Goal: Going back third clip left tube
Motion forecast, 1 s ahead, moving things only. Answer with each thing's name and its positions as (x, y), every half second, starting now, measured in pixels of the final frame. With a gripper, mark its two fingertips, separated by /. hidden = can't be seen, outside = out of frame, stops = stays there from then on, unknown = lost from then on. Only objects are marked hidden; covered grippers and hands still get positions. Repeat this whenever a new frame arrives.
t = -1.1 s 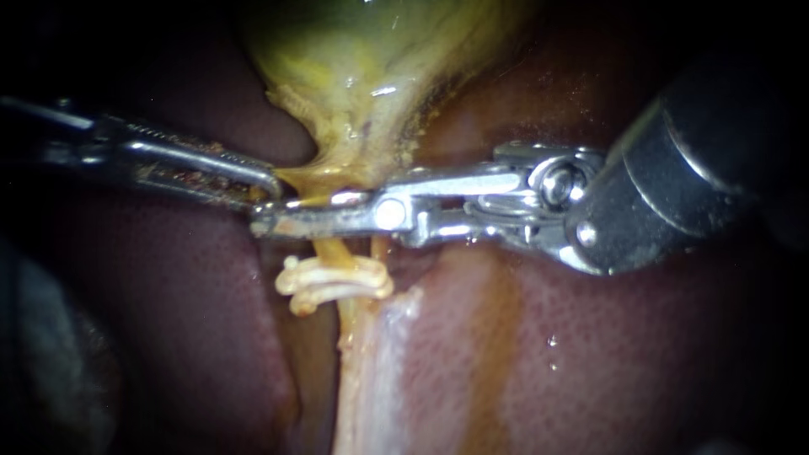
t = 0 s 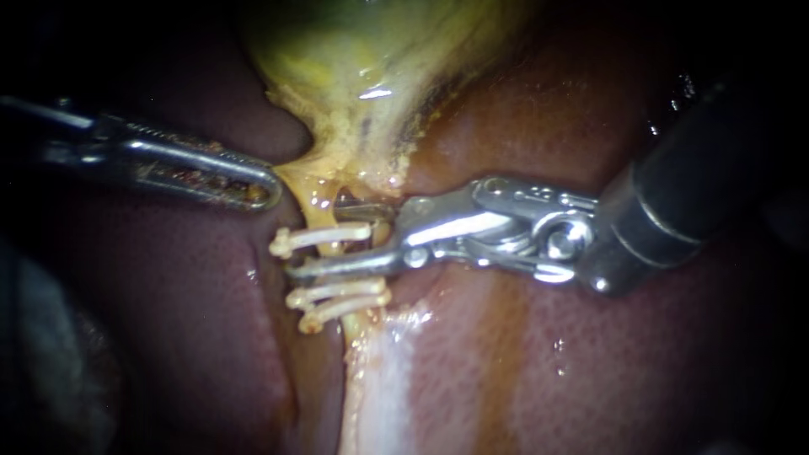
right gripper: (288, 272)/(317, 209) (392, 311)/(393, 231) (504, 316)/(493, 227)

